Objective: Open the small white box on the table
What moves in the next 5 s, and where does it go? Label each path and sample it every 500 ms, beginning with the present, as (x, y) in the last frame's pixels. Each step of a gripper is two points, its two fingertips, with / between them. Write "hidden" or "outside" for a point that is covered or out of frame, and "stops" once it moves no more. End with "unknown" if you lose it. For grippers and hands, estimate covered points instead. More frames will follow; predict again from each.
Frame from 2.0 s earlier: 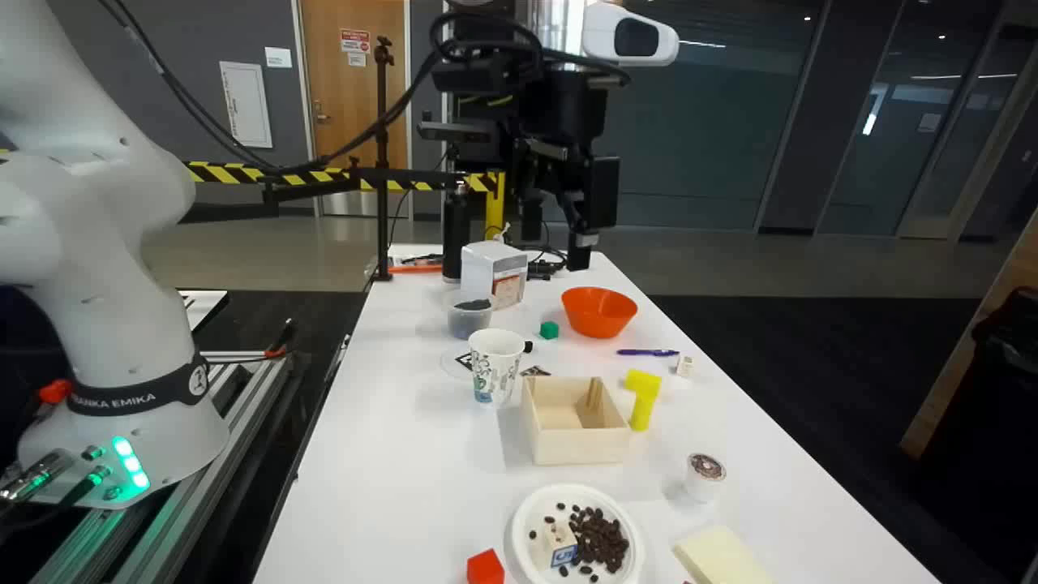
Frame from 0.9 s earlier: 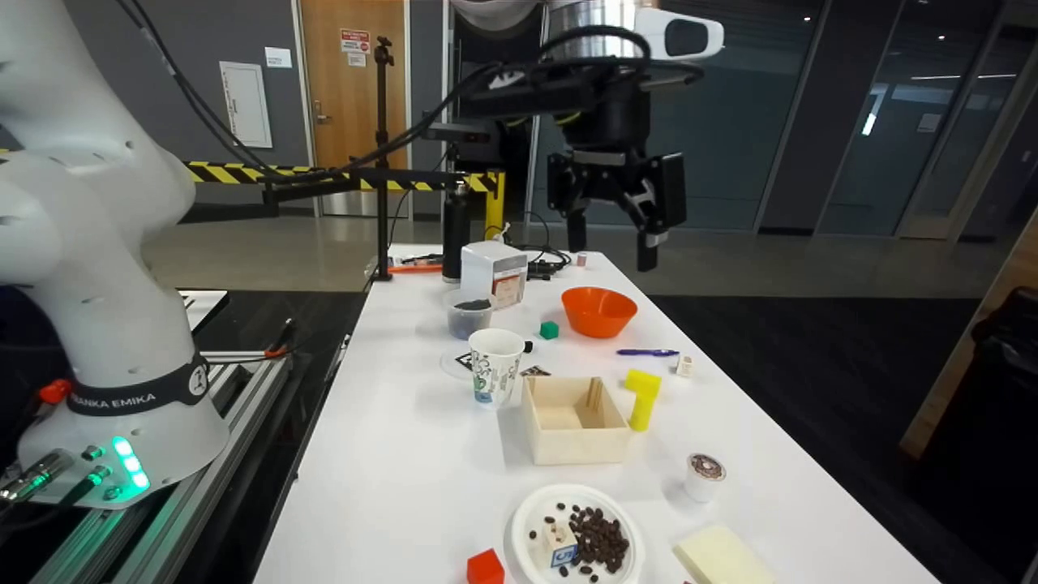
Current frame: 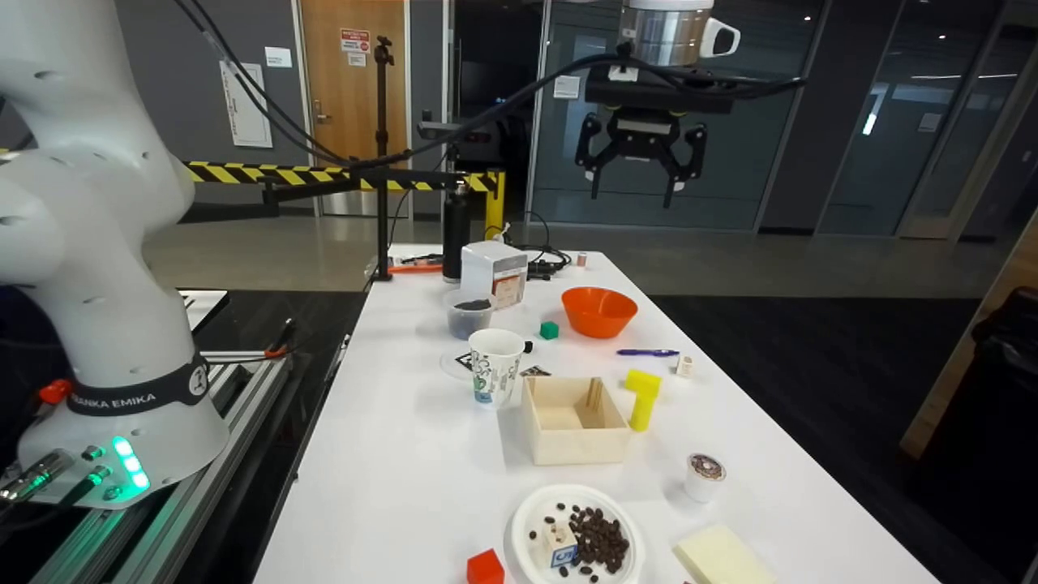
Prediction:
gripper: (665, 208)/(599, 199) (677, 232)/(617, 223) (705, 239)/(649, 239) (707, 238)/(650, 237) (678, 242)/(629, 233) (666, 248)/(620, 236) (618, 254)/(579, 237) (606, 266)/(571, 249) (596, 266)/(562, 248) (566, 265)/(535, 245) (554, 273)/(525, 252)

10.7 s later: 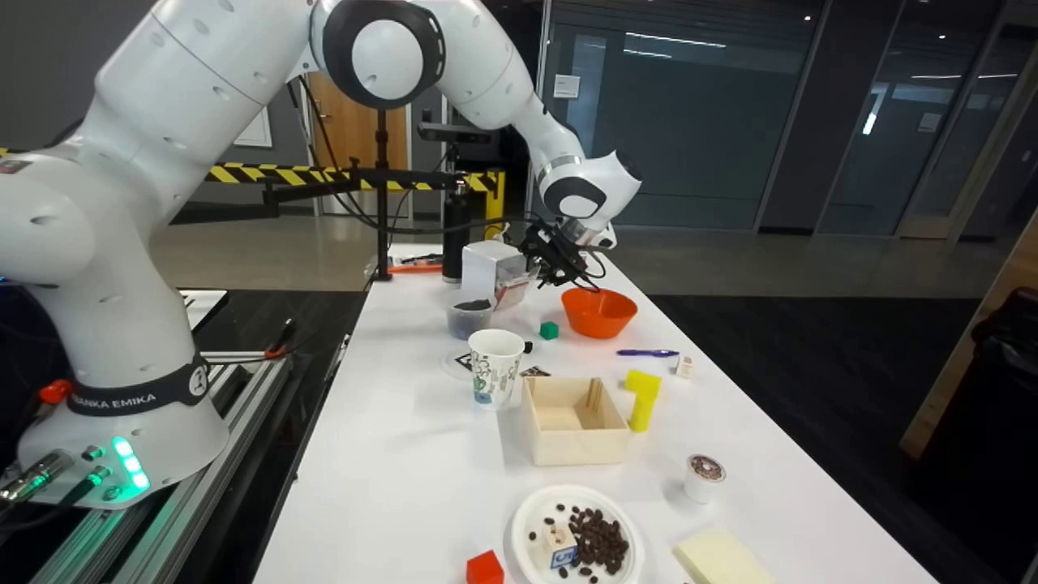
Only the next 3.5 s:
gripper: (540, 288)/(527, 274) (542, 295)/(530, 283) (541, 307)/(529, 295) (566, 324)/(544, 304) (561, 299)/(533, 277) (535, 267)/(509, 244) (535, 278)/(514, 256) (534, 278)/(513, 255)

